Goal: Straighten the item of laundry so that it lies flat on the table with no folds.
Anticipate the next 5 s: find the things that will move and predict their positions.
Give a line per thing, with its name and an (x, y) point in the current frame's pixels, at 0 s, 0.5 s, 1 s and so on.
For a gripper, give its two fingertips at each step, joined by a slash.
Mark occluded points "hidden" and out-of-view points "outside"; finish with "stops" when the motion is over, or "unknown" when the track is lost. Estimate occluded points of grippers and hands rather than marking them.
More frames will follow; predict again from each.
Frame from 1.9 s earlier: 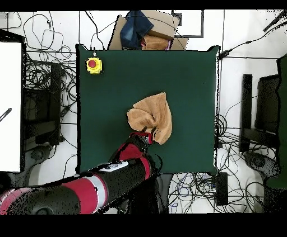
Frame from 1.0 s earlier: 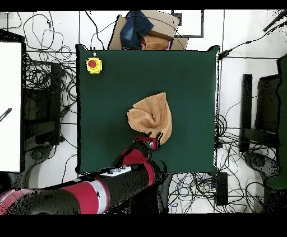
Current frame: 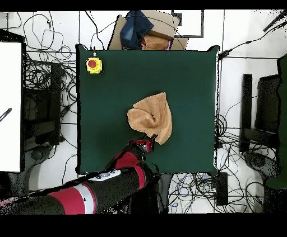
black two-finger gripper: (145, 134)/(155, 135) (148, 137)/(157, 139) (150, 139)/(158, 142) (149, 138)/(157, 141) (146, 134)/(154, 138) (145, 132)/(152, 136) (143, 136)/(152, 139) (146, 137)/(154, 140) (148, 139)/(155, 142) (150, 140)/(157, 143) (152, 139)/(159, 143)

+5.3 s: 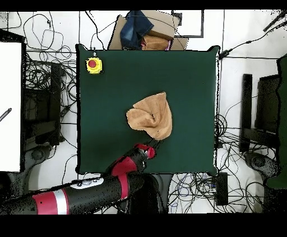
black two-finger gripper: (152, 137)/(159, 141) (149, 134)/(157, 138) (146, 132)/(154, 136) (146, 131)/(153, 135) (147, 130)/(154, 133) (148, 131)/(155, 133) (147, 130)/(155, 133) (146, 128)/(153, 131) (144, 127)/(152, 130) (139, 127)/(147, 130) (137, 130)/(145, 133)

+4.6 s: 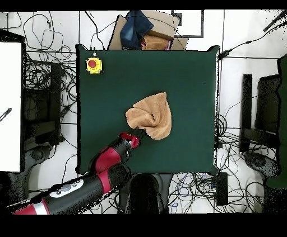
black two-finger gripper: (138, 127)/(145, 130) (137, 131)/(144, 133) (134, 138)/(141, 141) (134, 143)/(140, 145) (137, 144)/(144, 146) (140, 143)/(147, 145) (141, 138)/(147, 142) (141, 135)/(148, 139) (142, 134)/(149, 137) (141, 133)/(148, 136) (138, 132)/(145, 135)

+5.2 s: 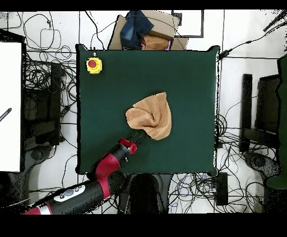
black two-finger gripper: (137, 131)/(143, 135) (138, 132)/(145, 135) (140, 131)/(147, 135) (143, 134)/(149, 137) (145, 136)/(152, 140) (147, 138)/(153, 141) (148, 138)/(154, 141) (149, 138)/(155, 141) (150, 137)/(157, 140) stops

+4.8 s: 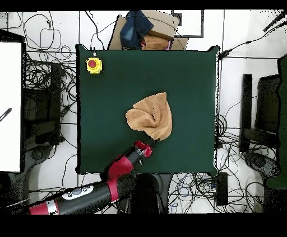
tan towel: (152, 116) (151, 116) (151, 116) (151, 115) (151, 115) (150, 115) (148, 117) (146, 119) (146, 121) (145, 123) (144, 128)
black two-finger gripper: (151, 136)/(158, 139) (150, 135)/(157, 138) (148, 134)/(155, 137) (148, 133)/(152, 135) (149, 133)/(152, 134) (147, 133)/(150, 135) (143, 135)/(146, 137) (140, 136)/(143, 137) (139, 137)/(141, 138) (134, 141)/(136, 142) (127, 148)/(130, 149)

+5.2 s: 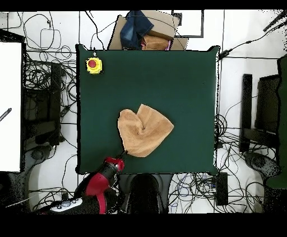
tan towel: (143, 131) (139, 135) (139, 136) (139, 138) (135, 140) (133, 142) (133, 142) (130, 141) (127, 141) stops
black two-finger gripper: (125, 151)/(127, 152) (120, 154)/(122, 155) (121, 154)/(124, 156) (118, 155)/(120, 156) (113, 157)/(115, 157) (111, 158)/(113, 159) (109, 158)/(112, 158) (104, 157)/(106, 157) (99, 156)/(101, 157) stops

